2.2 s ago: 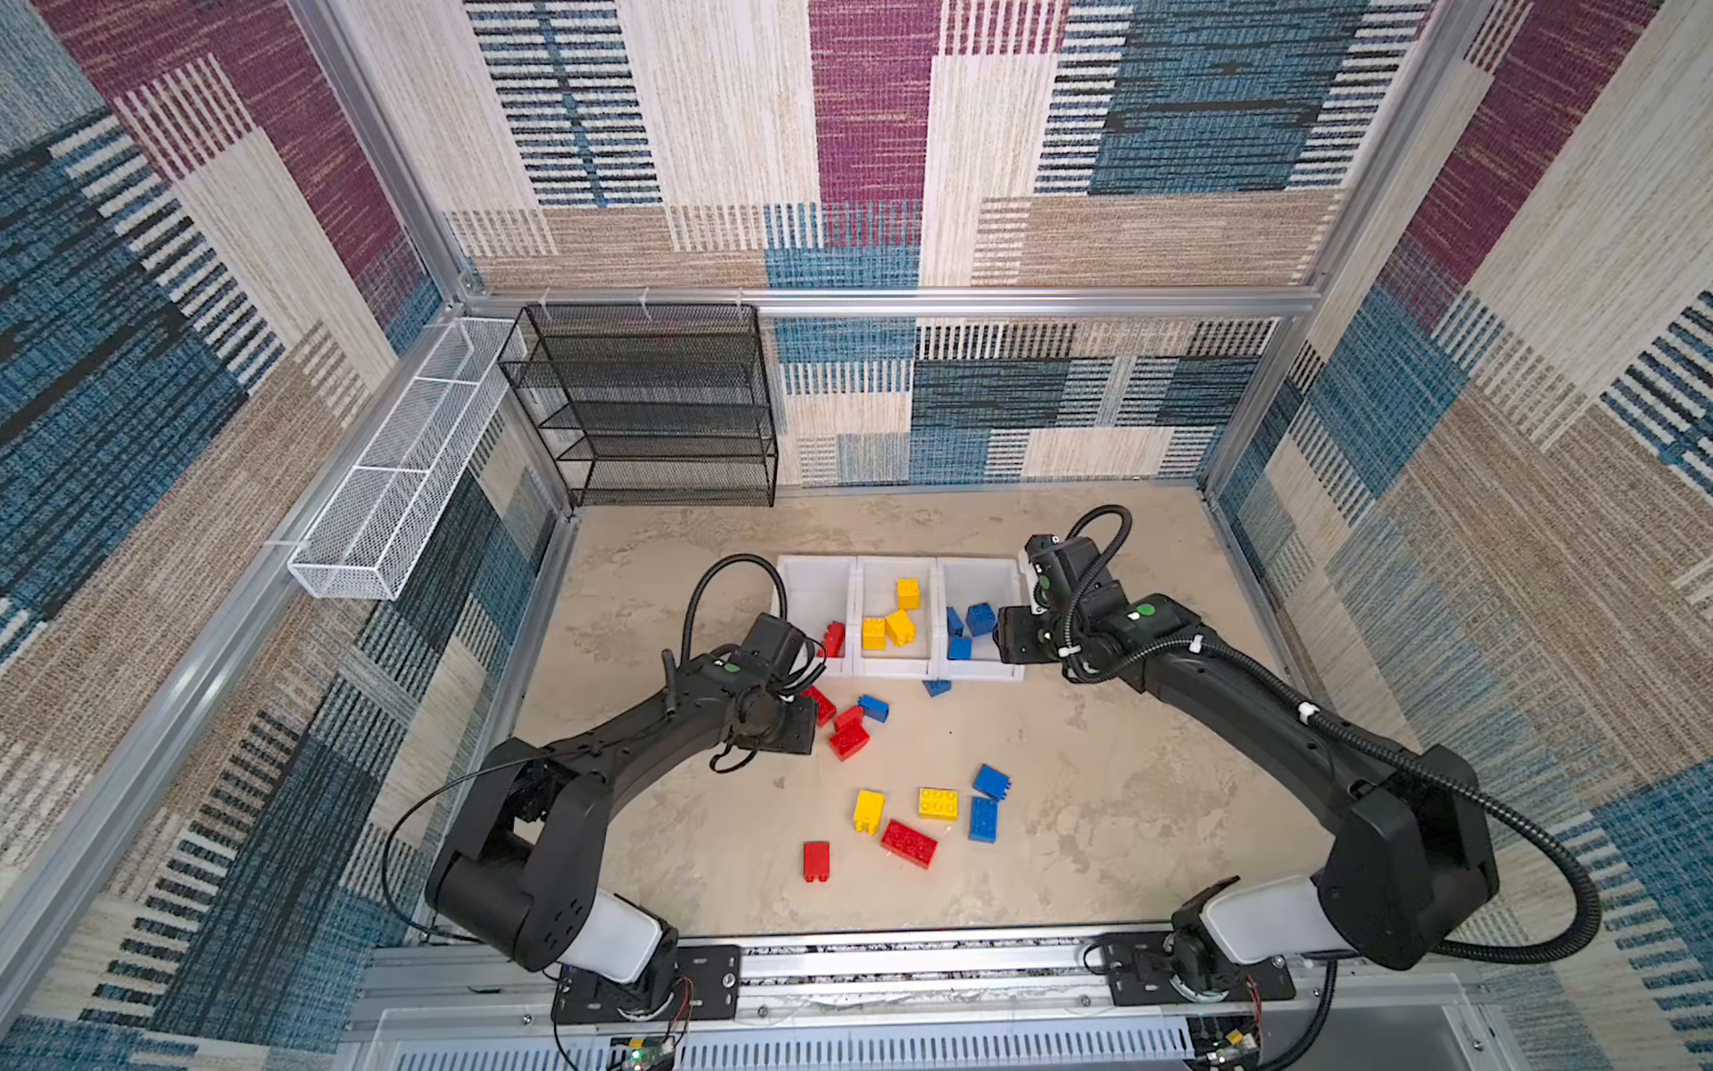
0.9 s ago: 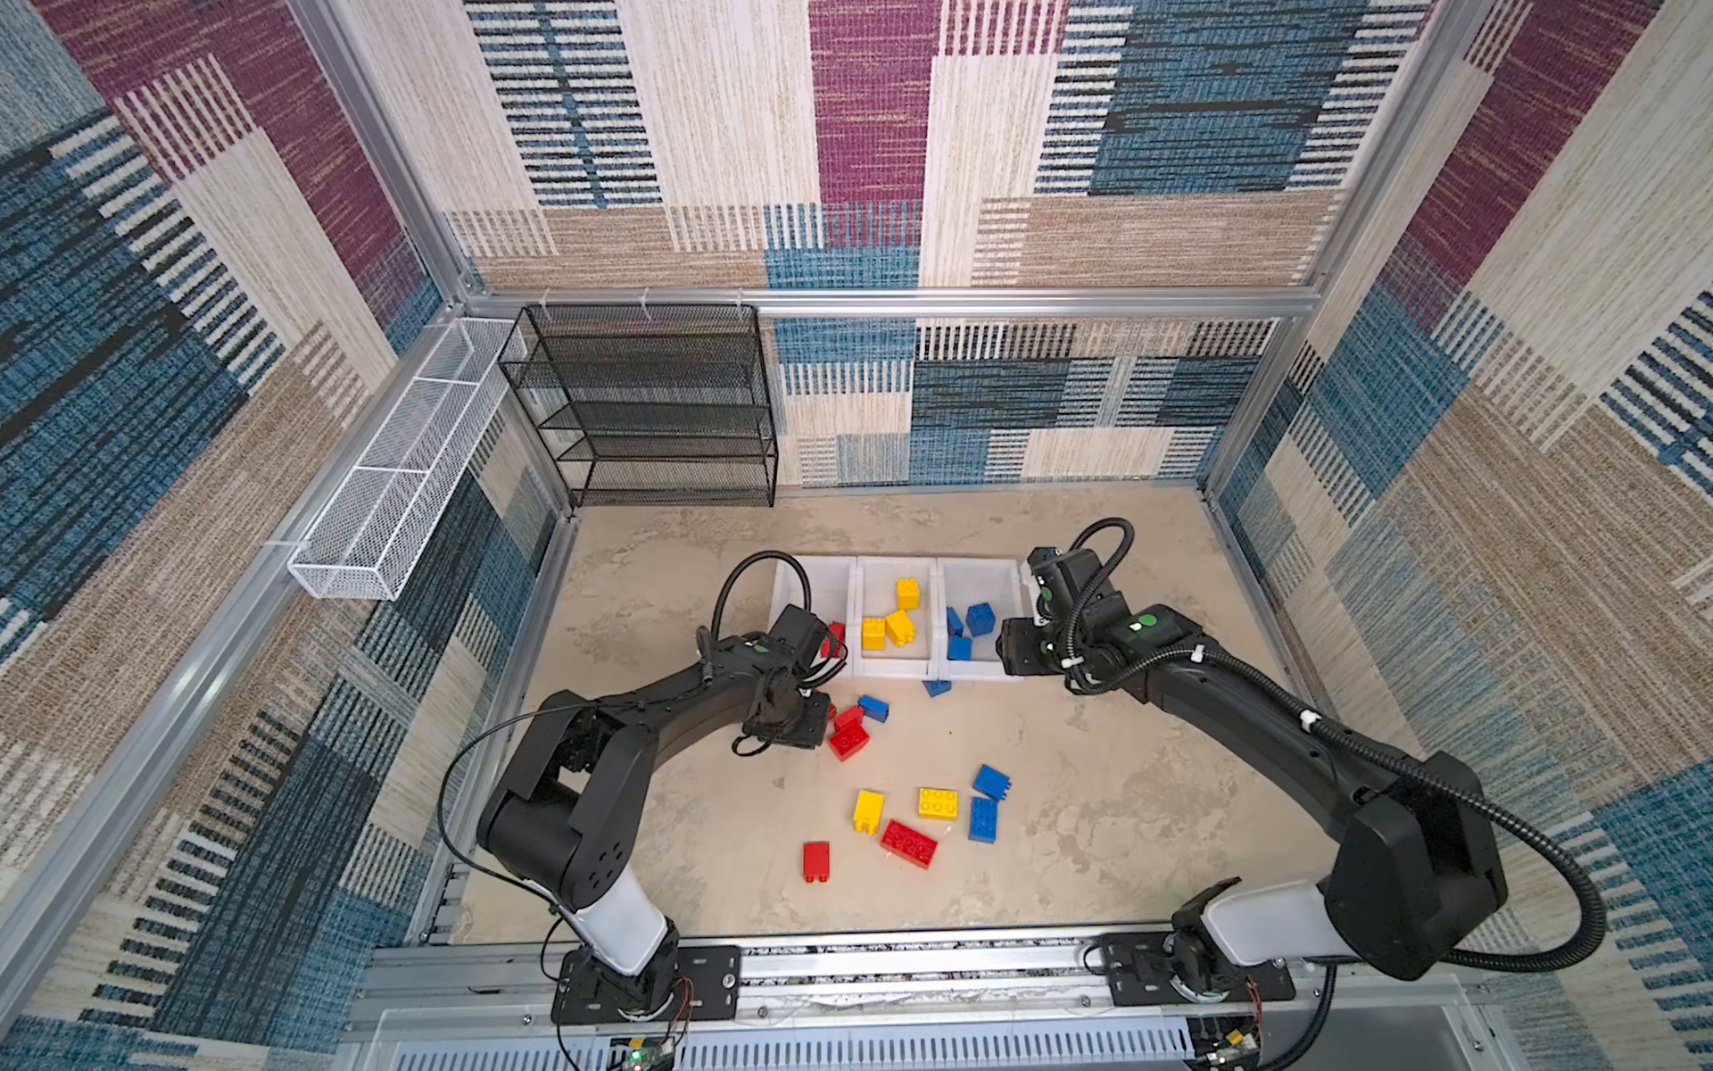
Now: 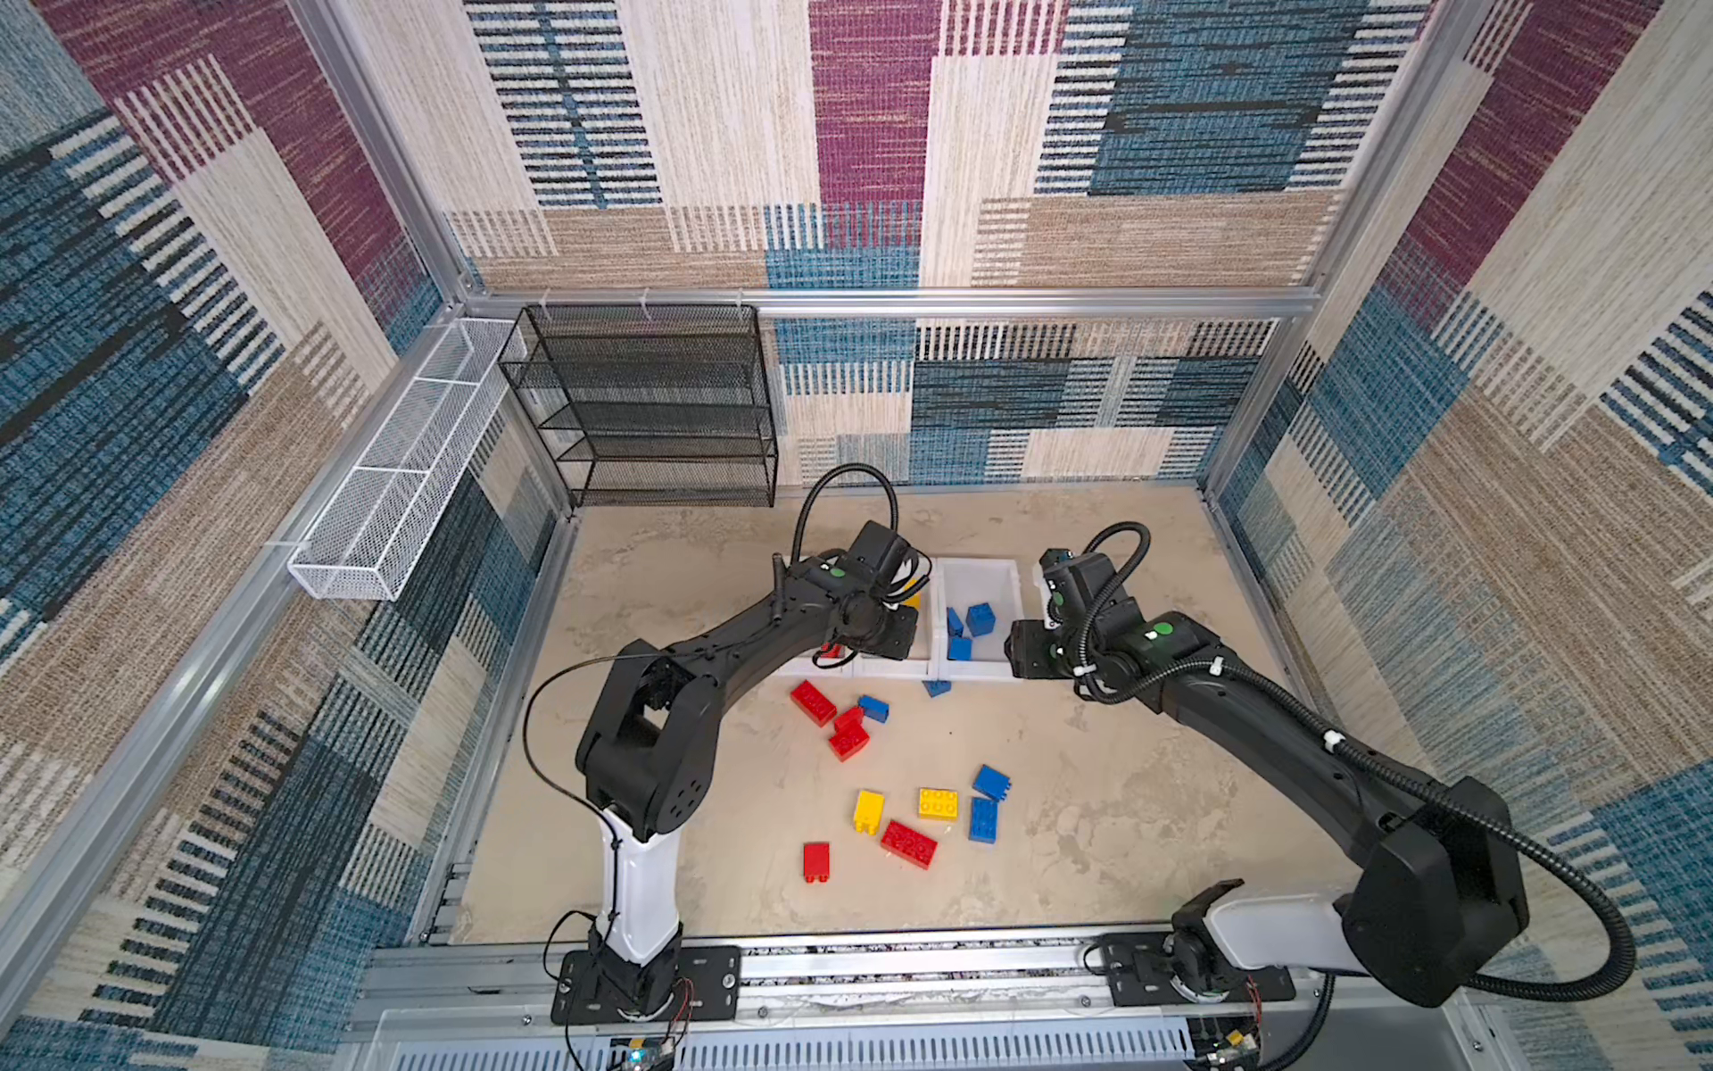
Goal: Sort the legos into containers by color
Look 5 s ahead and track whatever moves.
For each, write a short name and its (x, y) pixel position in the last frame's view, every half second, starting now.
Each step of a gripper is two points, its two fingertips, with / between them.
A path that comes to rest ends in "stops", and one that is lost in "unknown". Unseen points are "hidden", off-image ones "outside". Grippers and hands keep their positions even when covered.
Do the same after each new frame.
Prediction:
robot's left gripper: (891, 641)/(910, 645) (893, 637)/(920, 643) (832, 646)/(862, 651) (765, 698)/(798, 698) (757, 720)/(790, 717) (754, 727)/(788, 723) (753, 734)/(786, 730) (753, 739)/(786, 735) (748, 749)/(782, 745) (748, 765)/(780, 759) (750, 771)/(782, 765)
robot's right gripper: (1005, 648)/(1042, 648) (1008, 649)/(1046, 650) (977, 691)/(1014, 686) (907, 843)/(940, 818) (883, 854)/(915, 826) (885, 855)/(913, 829) (898, 850)/(916, 834) (894, 835)/(913, 822) (846, 673)/(866, 664) (802, 581)/(822, 575) (803, 598)/(837, 589)

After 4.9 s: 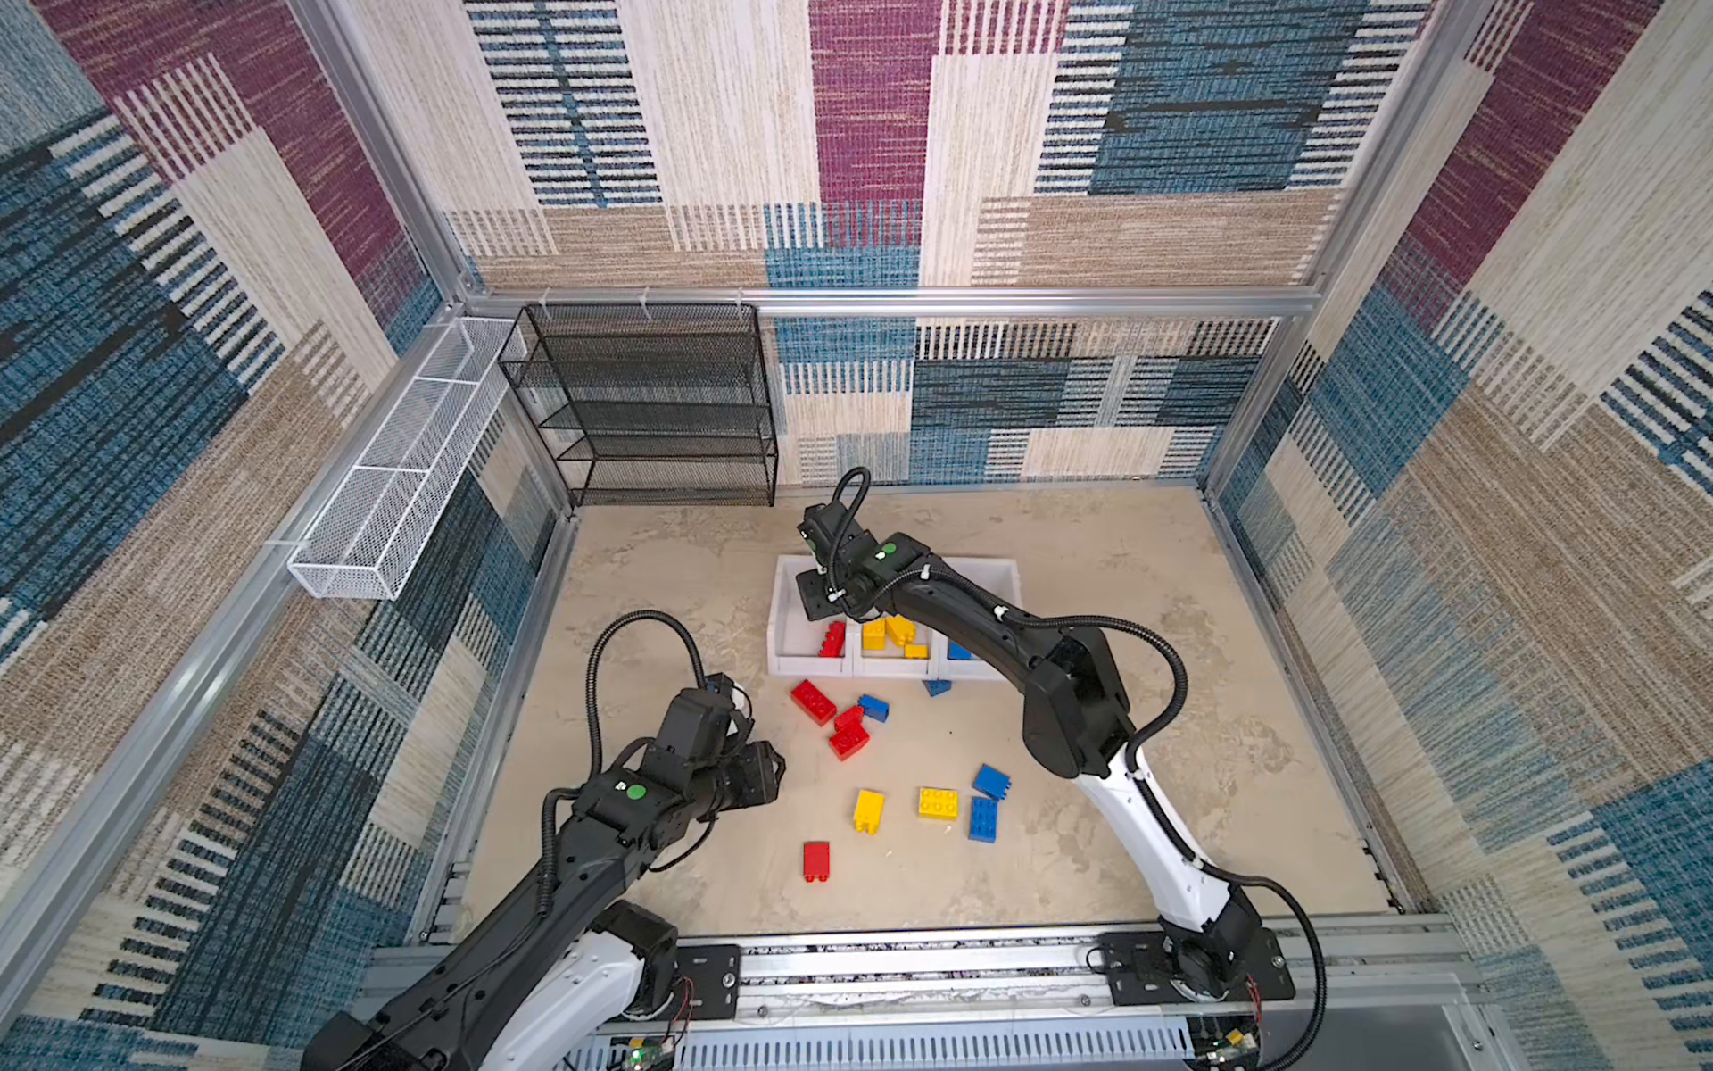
robot's left gripper: (750, 771)/(782, 765) (754, 772)/(787, 765) (771, 745)/(806, 737) (800, 732)/(835, 728) (792, 718)/(836, 711) (786, 715)/(831, 706) (791, 708)/(835, 698) (791, 711)/(829, 702) (786, 718)/(800, 714) (785, 734)/(804, 730) (812, 619)/(831, 617)
robot's right gripper: (804, 598)/(836, 589) (805, 589)/(840, 580) (871, 619)/(910, 609) (941, 679)/(983, 673) (955, 690)/(996, 687) (955, 693)/(997, 690) stops

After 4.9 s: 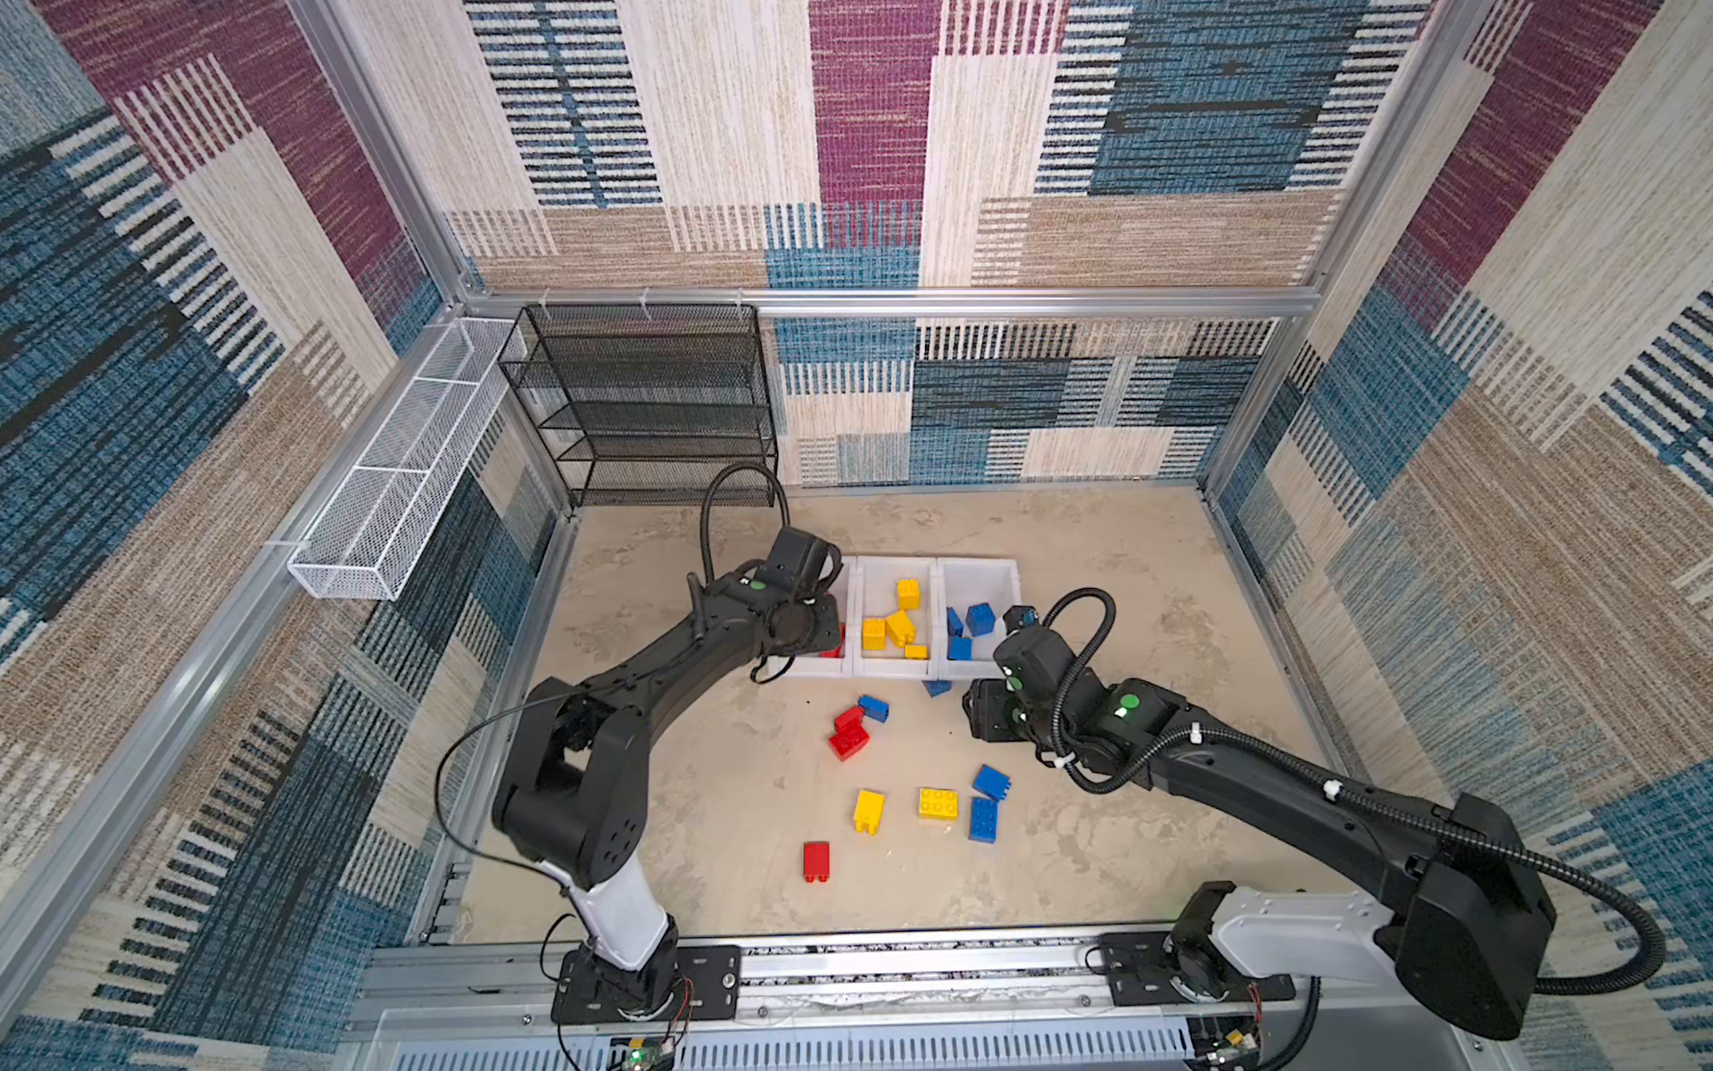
robot's left gripper: (809, 635)/(828, 632) (807, 630)/(834, 628) (794, 636)/(825, 634) (766, 696)/(799, 691) (755, 722)/(788, 714) (751, 737)/(784, 727) stops
robot's right gripper: (963, 703)/(1002, 703) (969, 702)/(1009, 703) (967, 706)/(1007, 707) (926, 695)/(962, 690) (889, 698)/(918, 687) (870, 710)/(896, 697) (869, 709)/(888, 700) (867, 710)/(888, 700) (858, 697)/(875, 687) (868, 700)/(877, 695) (883, 656)/(892, 651)

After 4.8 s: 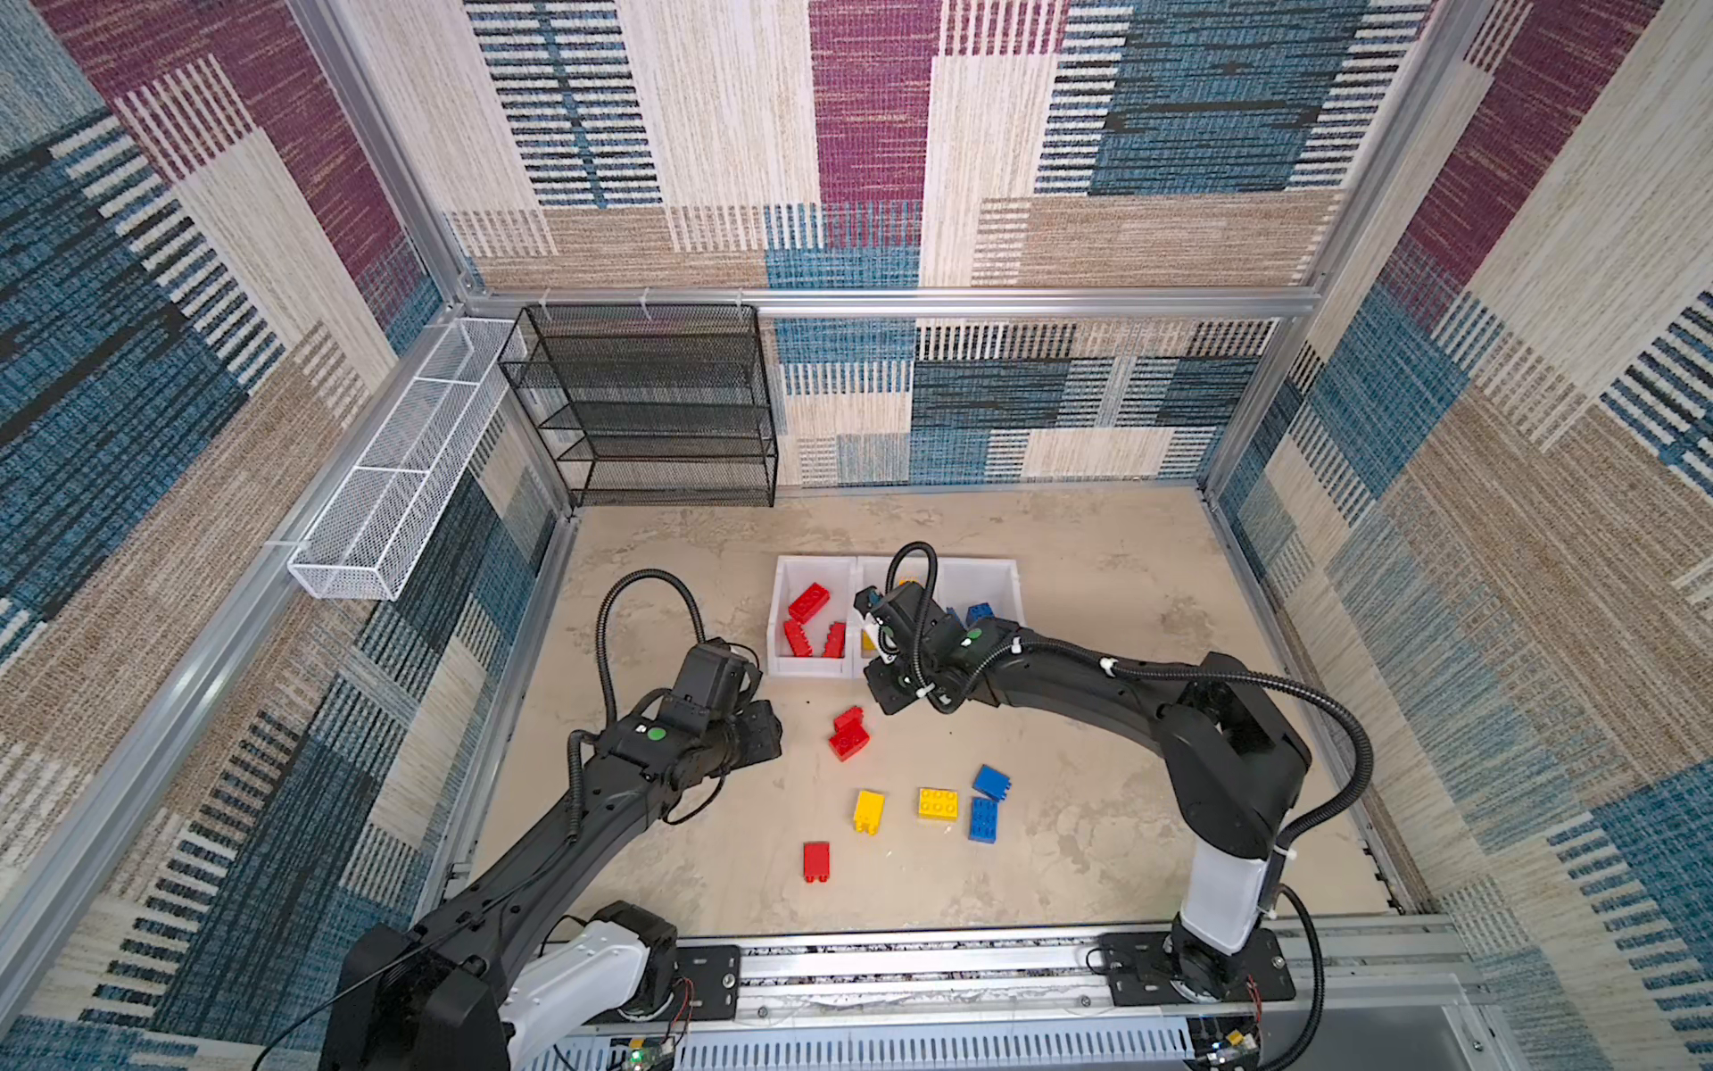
robot's left gripper: (746, 738)/(779, 728) (743, 741)/(777, 732) (744, 745)/(777, 735) (751, 748)/(784, 737) (812, 778)/(846, 779) (857, 796)/(891, 806) (864, 807)/(885, 815) (881, 770)/(902, 777) (890, 653)/(910, 658) (886, 602)/(905, 606) (875, 590)/(906, 596)
robot's right gripper: (872, 683)/(881, 678) (953, 617)/(963, 615) (992, 623)/(1010, 621) (990, 614)/(1016, 612) (1010, 642)/(1037, 642) (1010, 654)/(1037, 655) stops

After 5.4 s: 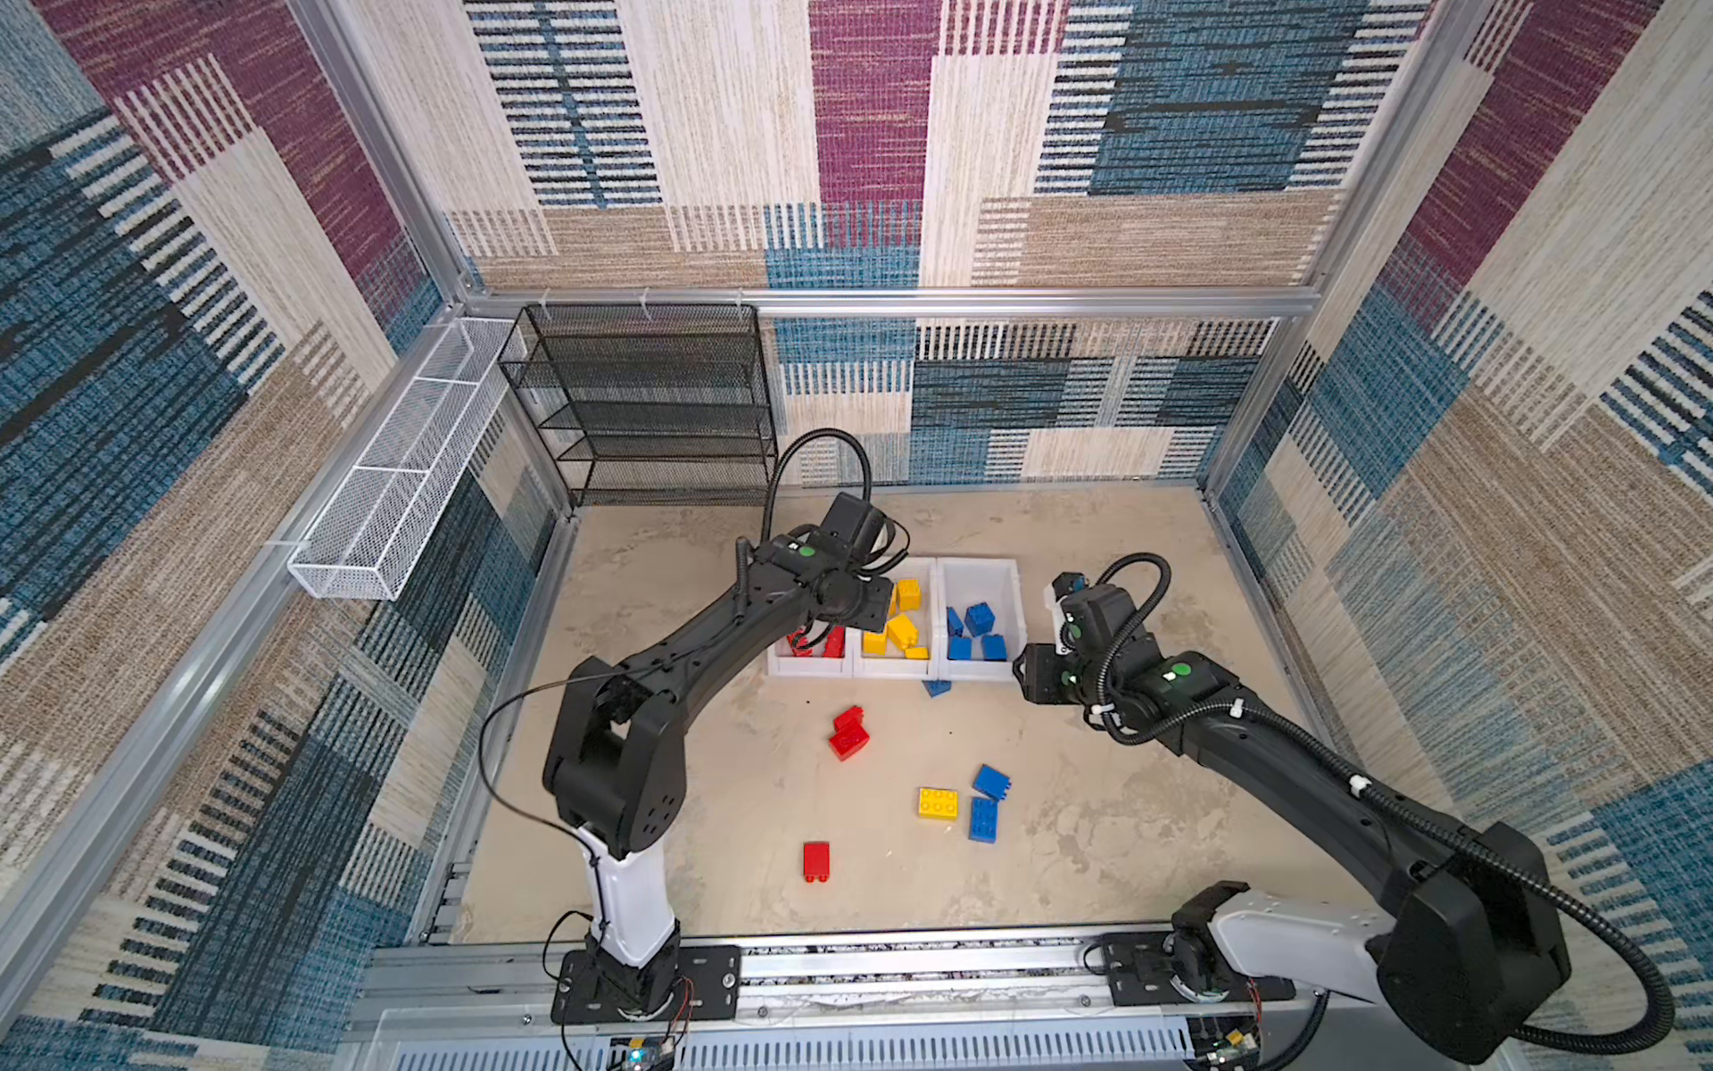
wide yellow lego brick: (937, 803) (937, 803) (937, 803) hidden hidden hidden hidden (905, 623) stops
robot's left gripper: (851, 604)/(884, 611) (792, 690)/(829, 693) (775, 729)/(812, 727) (778, 735)/(815, 732) (778, 743)/(815, 741) (777, 744)/(814, 742) (767, 758)/(804, 754) (766, 772)/(803, 767) (775, 763)/(812, 759) (813, 727)/(847, 730) (833, 712)/(863, 719)
robot's right gripper: (1013, 668)/(1043, 669) (970, 716)/(1000, 715) (931, 791)/(971, 785) (914, 803)/(961, 800) (919, 804)/(952, 802) (894, 745)/(926, 741) (880, 604)/(909, 600) (883, 605)/(919, 599) (886, 600)/(926, 594) (919, 627)/(960, 621) (927, 640)/(968, 635)

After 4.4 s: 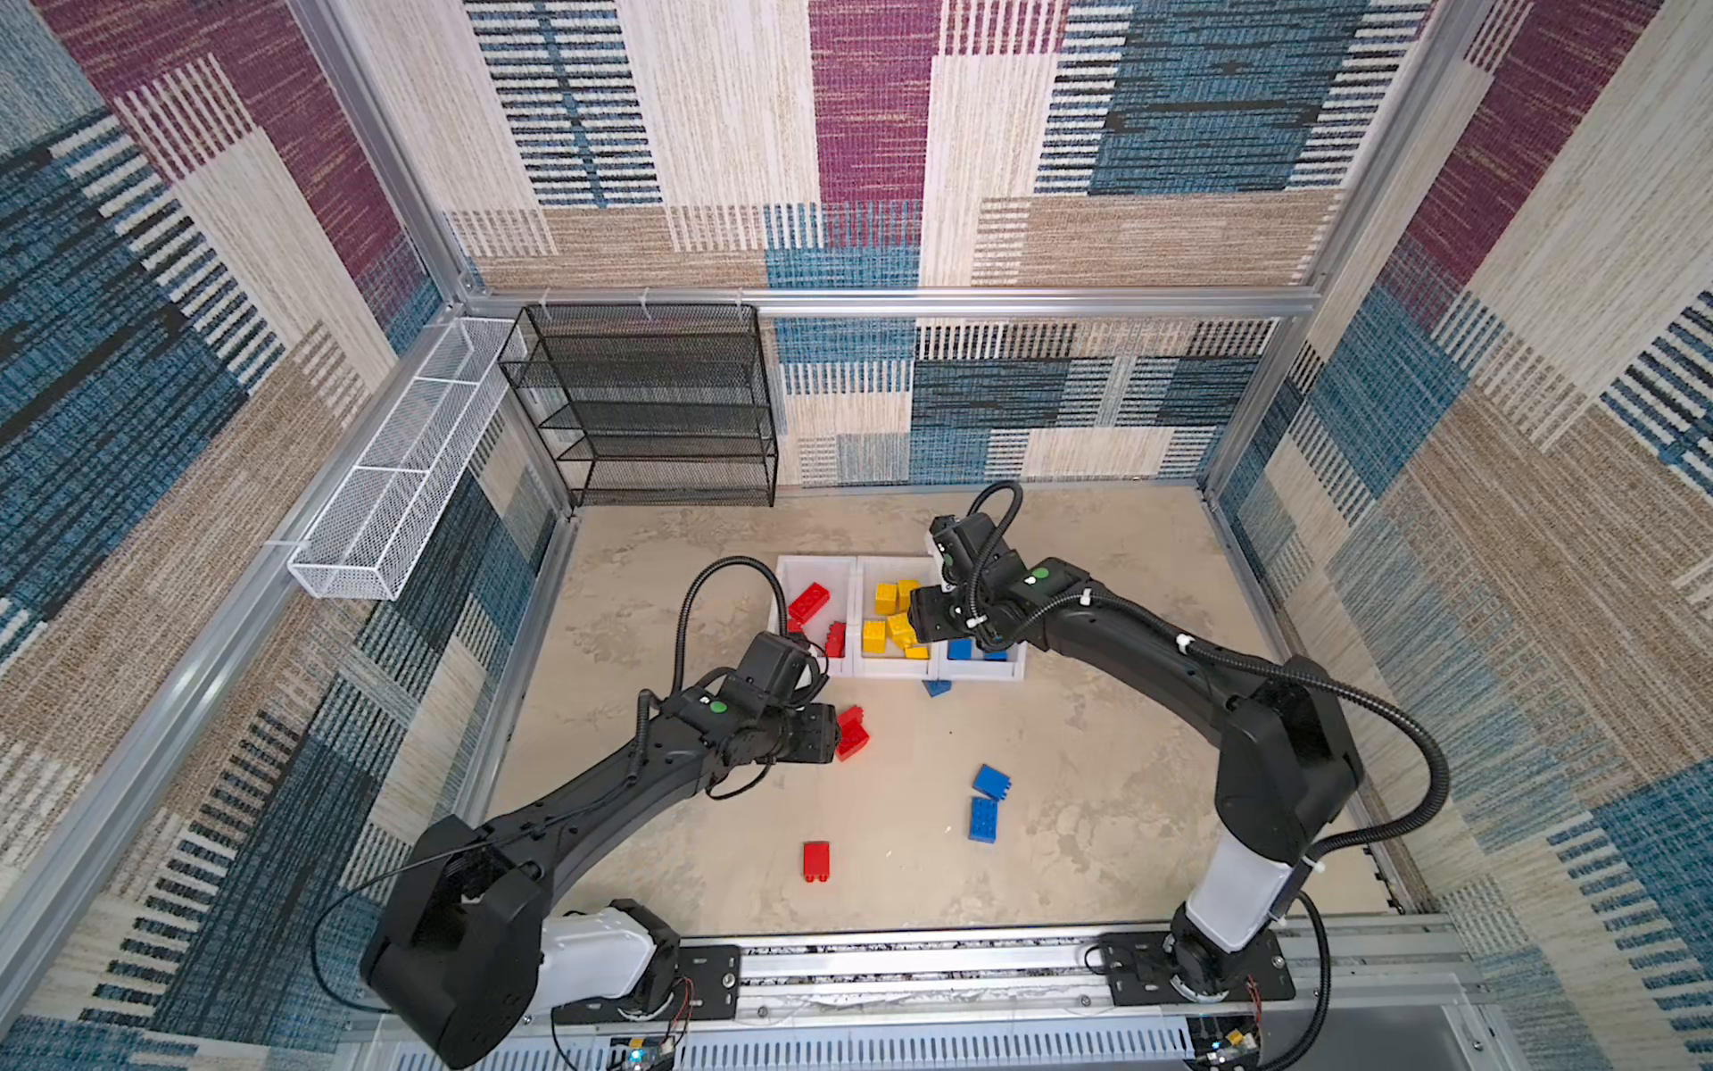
small red lego brick: (848, 718) hidden hidden hidden hidden hidden hidden (830, 613) stops
robot's left gripper: (803, 735)/(839, 736) (829, 716)/(860, 722) (837, 710)/(862, 718) (842, 713)/(851, 715) (835, 695)/(844, 697) (804, 616)/(813, 617) (807, 615)/(822, 616) (792, 621)/(815, 622) (755, 702)/(783, 699) (745, 732)/(773, 727) (742, 748)/(769, 742)
robot's right gripper: (910, 617)/(950, 611) (929, 640)/(970, 636) (930, 646)/(970, 641) (928, 648)/(968, 643) (927, 644)/(967, 640) (935, 647)/(973, 643) (946, 657)/(984, 655) (946, 665)/(985, 663) (877, 714)/(915, 702) (840, 750)/(881, 730) (825, 750)/(866, 725)

